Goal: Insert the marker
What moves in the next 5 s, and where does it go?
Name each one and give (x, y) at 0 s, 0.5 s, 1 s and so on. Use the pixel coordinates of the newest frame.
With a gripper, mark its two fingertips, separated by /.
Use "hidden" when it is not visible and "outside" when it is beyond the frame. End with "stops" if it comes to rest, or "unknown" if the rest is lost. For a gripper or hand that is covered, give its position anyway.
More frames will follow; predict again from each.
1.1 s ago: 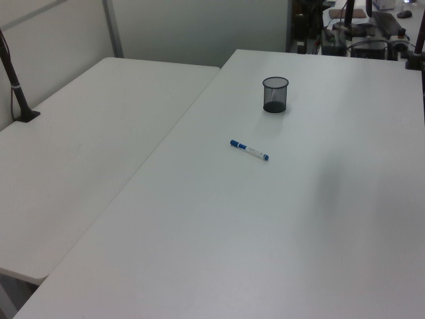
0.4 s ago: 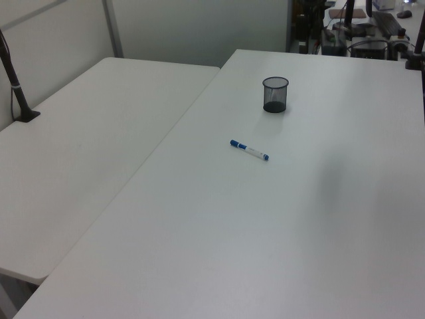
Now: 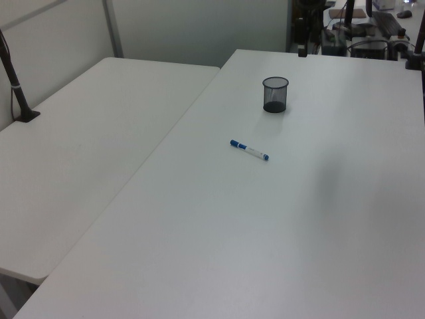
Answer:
blue and white marker: (249, 150) (249, 150) (249, 150) (249, 150) (249, 150) (249, 150) (249, 150) (250, 148) (247, 128) (252, 94) (267, 60)
gripper: (314, 43)/(303, 56) (292, 63)/(275, 74) (273, 95)/(254, 105) (258, 122)/(241, 130) (253, 140)/(241, 147) (251, 146)/(242, 152) (245, 143)/(235, 149) (241, 143)/(237, 146) (238, 135)/(235, 137) (242, 75)/(238, 76) (261, 41)/(257, 42)

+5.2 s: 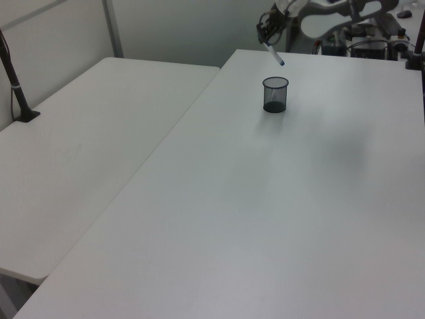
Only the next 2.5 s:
blue and white marker: (272, 50) (273, 61) (270, 73) (272, 88) stops
gripper: (264, 40)/(260, 41) (266, 47)/(263, 48) (262, 60)/(258, 62) (266, 55)/(255, 61) (260, 54)/(242, 63) (274, 66)/(257, 79)

